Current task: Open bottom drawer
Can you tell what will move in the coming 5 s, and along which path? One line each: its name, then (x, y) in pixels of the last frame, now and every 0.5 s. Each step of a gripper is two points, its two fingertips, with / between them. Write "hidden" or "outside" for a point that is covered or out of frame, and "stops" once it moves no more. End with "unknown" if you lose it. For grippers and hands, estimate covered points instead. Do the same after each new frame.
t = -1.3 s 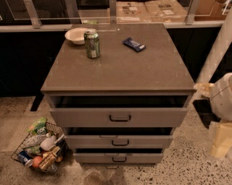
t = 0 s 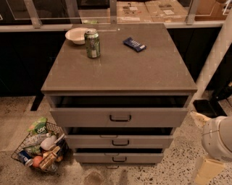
robot gripper: (191, 113)/(194, 179) (182, 123)/(184, 181) (173, 133)/(174, 182) (162, 143)/(164, 184) (156, 146)/(159, 184) (150, 147)/(153, 183) (141, 151)/(144, 184) (136, 155)/(139, 184) (132, 157)/(135, 184) (127, 158)/(131, 184) (123, 159)/(127, 184)

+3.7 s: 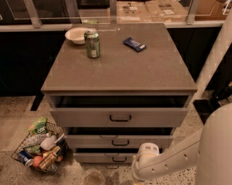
robot gripper: (134, 156)/(137, 184) (130, 157)/(133, 184) (126, 159)/(130, 184) (120, 161)/(124, 184) (116, 162)/(121, 184) (118, 160)/(123, 184) (119, 159)/(124, 184) (119, 158)/(124, 183) stops

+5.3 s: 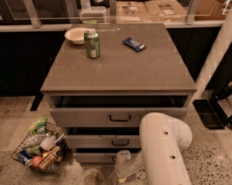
robot gripper: (119, 159)/(122, 177) (119, 161)/(121, 169) (119, 161)/(120, 166) (119, 161)/(120, 166) (119, 161)/(120, 165) (119, 160)/(121, 170) (120, 156)/(123, 182) (120, 155)/(123, 182) stops

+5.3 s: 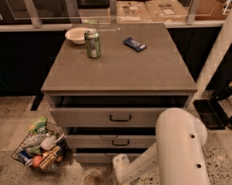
robot gripper: (117, 159)/(125, 184) (118, 158)/(125, 184) (119, 152)/(124, 183) (118, 148)/(122, 182) (117, 147)/(121, 182) (117, 147)/(120, 182) (117, 149)/(120, 183) (118, 151)/(119, 184) (118, 151)/(119, 184) (118, 149)/(119, 183) (119, 148)/(120, 182)

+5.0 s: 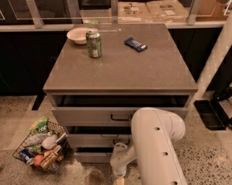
robot gripper: (119, 148)/(120, 182) (124, 148)/(124, 182) (125, 154)/(126, 178) (125, 160)/(126, 167) (125, 162)/(126, 166) (125, 162)/(126, 166) (125, 162)/(126, 166) (125, 162)/(126, 166) (125, 160)/(126, 170) (125, 154)/(126, 179) (125, 152)/(126, 183)

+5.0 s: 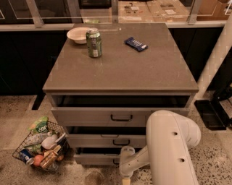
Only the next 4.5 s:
robot gripper: (125, 152)/(126, 183) (125, 151)/(126, 183) (125, 150)/(125, 182) (124, 150)/(124, 182) (120, 151)/(120, 183) (120, 151)/(120, 183) (120, 152)/(119, 183) (120, 159)/(119, 176) (120, 163)/(119, 168) (120, 163)/(119, 167)

